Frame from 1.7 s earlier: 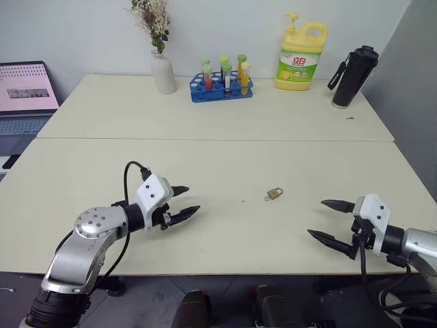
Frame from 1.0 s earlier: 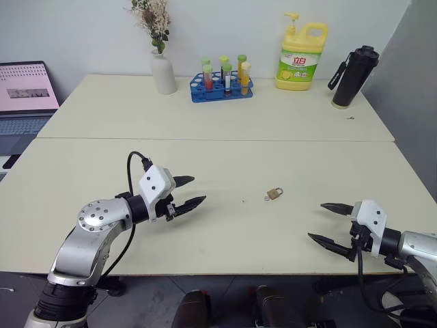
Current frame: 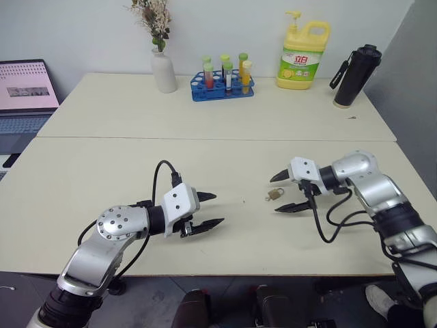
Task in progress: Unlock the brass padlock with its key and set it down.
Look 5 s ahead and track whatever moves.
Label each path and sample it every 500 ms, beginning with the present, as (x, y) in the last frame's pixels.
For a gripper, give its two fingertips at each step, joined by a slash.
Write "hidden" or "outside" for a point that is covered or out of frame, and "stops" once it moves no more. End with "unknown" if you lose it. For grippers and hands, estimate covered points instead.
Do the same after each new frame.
brass padlock: (276, 194) (274, 195) (272, 193) (271, 194) (268, 202) (268, 206) (268, 206) (268, 205) (263, 191) (258, 178) (255, 173)
small metal key: (268, 199) (266, 199) (264, 197) (262, 195) (259, 200) (258, 204) (258, 204) (257, 204) (252, 191) (247, 178) (244, 173)
left gripper: (217, 196)/(225, 219) (216, 198)/(223, 221) (215, 199)/(223, 222) (214, 199)/(222, 222) (213, 200)/(220, 223) (214, 202)/(221, 225) (217, 207)/(223, 231) (218, 213)/(222, 238) (218, 197)/(223, 220) (217, 182)/(225, 202) (229, 166)/(236, 184)
right gripper: (270, 181)/(274, 210) (268, 187)/(274, 206) (268, 189)/(273, 200) (268, 190)/(269, 199) (267, 196)/(264, 208) (268, 195)/(262, 215) (267, 193)/(258, 218) (263, 196)/(257, 216) (257, 184)/(255, 199) (251, 172)/(253, 182) (249, 166)/(249, 177)

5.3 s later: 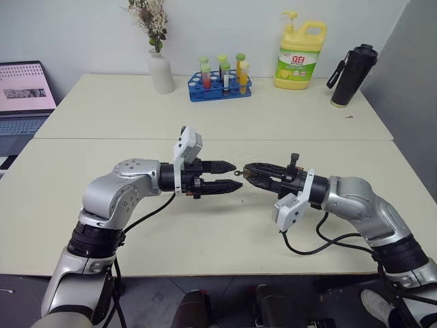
brass padlock: (251, 173) (251, 173) (251, 174) (251, 175) (252, 175) (250, 175) (254, 169) (256, 167) stops
small metal key: (239, 173) (239, 173) (240, 174) (240, 175) (241, 175) (239, 175) (242, 169) (243, 167) stops
left gripper: (236, 167)/(242, 184) (236, 166)/(242, 182) (241, 173)/(242, 176) (241, 174)/(242, 176) (242, 174)/(242, 176) (239, 173)/(239, 176) (244, 167)/(244, 169) (242, 163)/(244, 172) (239, 157)/(246, 176) (246, 152)/(253, 172) (253, 163)/(254, 169)
right gripper: (244, 166)/(244, 177) (244, 166)/(244, 177) (245, 167)/(246, 179) (245, 167)/(246, 180) (246, 167)/(247, 180) (244, 167)/(244, 180) (249, 162)/(248, 175) (250, 160)/(249, 173) stops

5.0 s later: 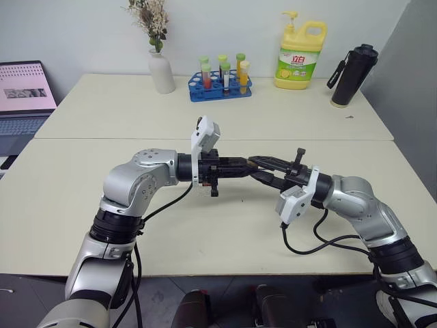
brass padlock: (256, 165) (256, 165) (256, 167) (257, 169) (256, 178) (255, 182) (255, 182) (255, 184) (253, 195) (251, 206) (251, 208)
left gripper: (253, 163)/(254, 169) (252, 163)/(254, 168) (252, 165)/(255, 172) (253, 167)/(256, 174) (250, 174)/(254, 182) (249, 177)/(253, 186) (249, 177)/(253, 186) (249, 178)/(253, 187) (249, 189)/(252, 197) (249, 200)/(252, 207) (249, 204)/(251, 210)
right gripper: (249, 158)/(249, 174) (250, 156)/(249, 175) (256, 164)/(255, 174) (260, 167)/(260, 172) (264, 173)/(264, 176) (262, 176)/(262, 178) (261, 179)/(261, 181) (260, 184)/(260, 187) (264, 191)/(263, 206) (269, 197)/(266, 226) (271, 201)/(267, 235)

